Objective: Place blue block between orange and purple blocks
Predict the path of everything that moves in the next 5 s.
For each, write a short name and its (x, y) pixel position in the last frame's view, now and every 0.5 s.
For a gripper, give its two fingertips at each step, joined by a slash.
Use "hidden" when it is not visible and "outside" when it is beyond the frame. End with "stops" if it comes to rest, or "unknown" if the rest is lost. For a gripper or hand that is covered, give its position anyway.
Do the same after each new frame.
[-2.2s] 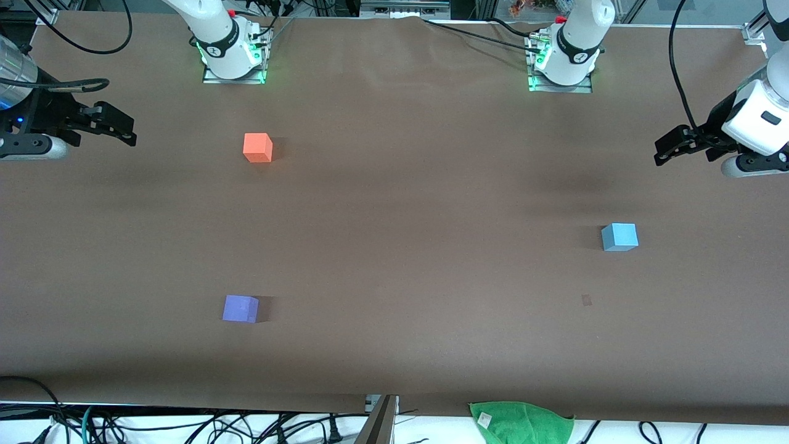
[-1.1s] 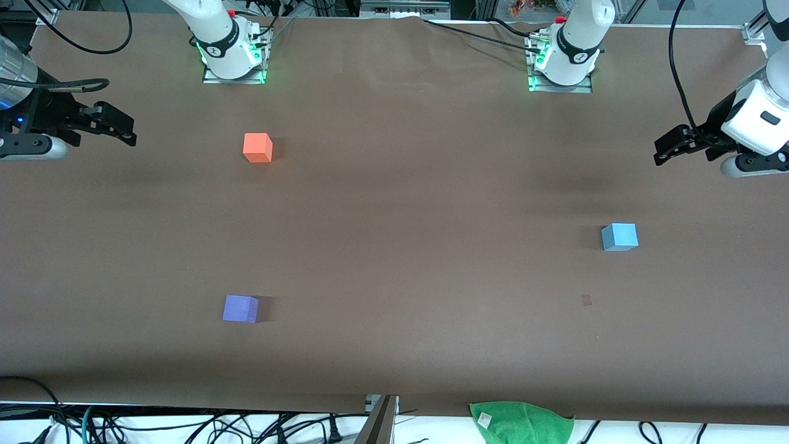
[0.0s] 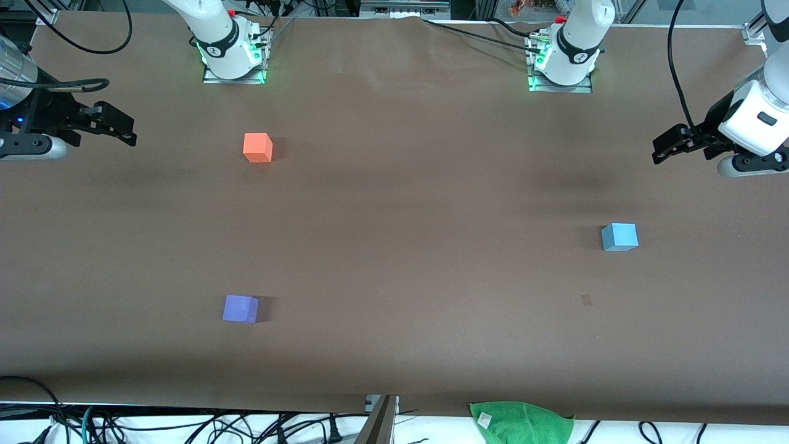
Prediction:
light blue block: (620, 237) (620, 237) (620, 237) (620, 237) (620, 237) (620, 237) (613, 233) (547, 214) hidden hidden hidden
robot's left gripper: (656, 159)/(703, 154) (644, 156)/(689, 151) (639, 210)/(678, 209) (618, 225)/(653, 227) (613, 232)/(646, 235) (607, 235)/(636, 236) (606, 234)/(626, 235) (553, 212)/(576, 212) (438, 198)/(461, 200) (398, 210)/(422, 210) (415, 220)/(449, 216)
robot's right gripper: (80, 141)/(131, 141) (80, 141)/(132, 141) (80, 141)/(132, 141) (80, 141)/(132, 141) (80, 141)/(132, 141) (81, 139)/(132, 139) (81, 139)/(132, 139) (81, 140)/(132, 140) (79, 144)/(130, 144) (80, 154)/(131, 155) (103, 177)/(151, 176)

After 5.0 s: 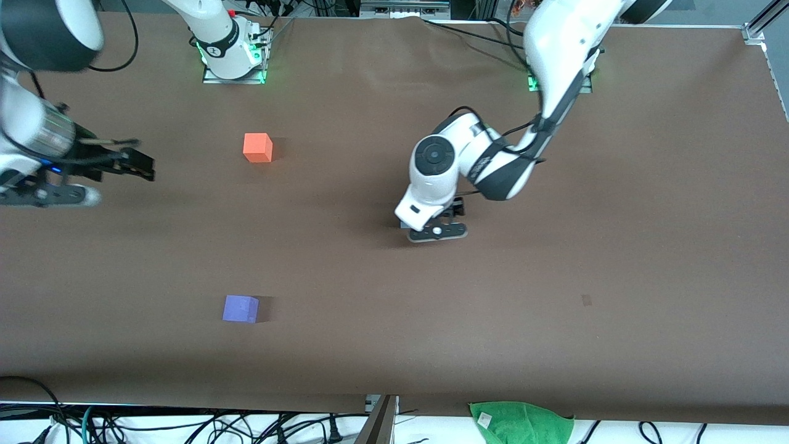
light blue block: hidden (412, 213) (412, 213) (412, 213) (412, 213) (410, 216) (407, 223) (341, 232) (293, 235) (273, 227) (253, 220)
robot's left gripper: (415, 220)/(449, 216) (506, 221)/(546, 212) (594, 207)/(641, 203) (672, 166)/(725, 171) (664, 151)/(716, 156) (675, 155)/(727, 159) (665, 154)/(716, 159) stops
robot's right gripper: (103, 177)/(151, 177) (188, 196)/(231, 189) (295, 207)/(334, 205) (384, 202)/(417, 207) (394, 209)/(427, 212) (394, 208)/(426, 210) (398, 215)/(418, 217) (351, 238)/(373, 239) (242, 214)/(264, 215) (242, 208)/(262, 208) (242, 215)/(261, 216)

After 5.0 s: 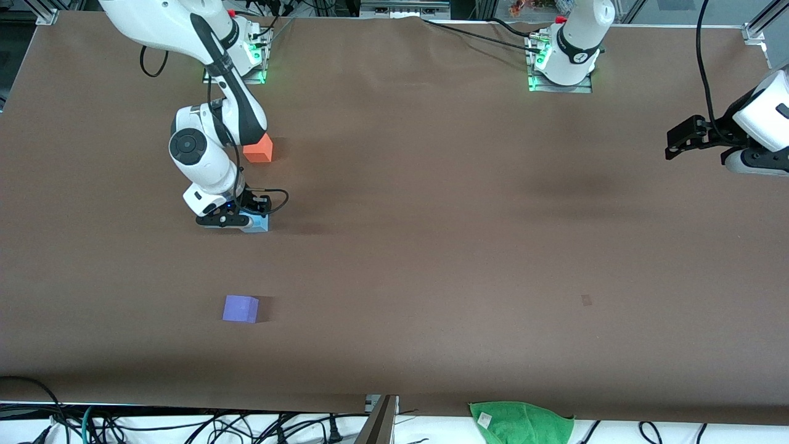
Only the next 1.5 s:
robot's right gripper: (242, 215)/(261, 216) (229, 216)/(260, 217) (194, 188)/(234, 191) (120, 144)/(166, 142)

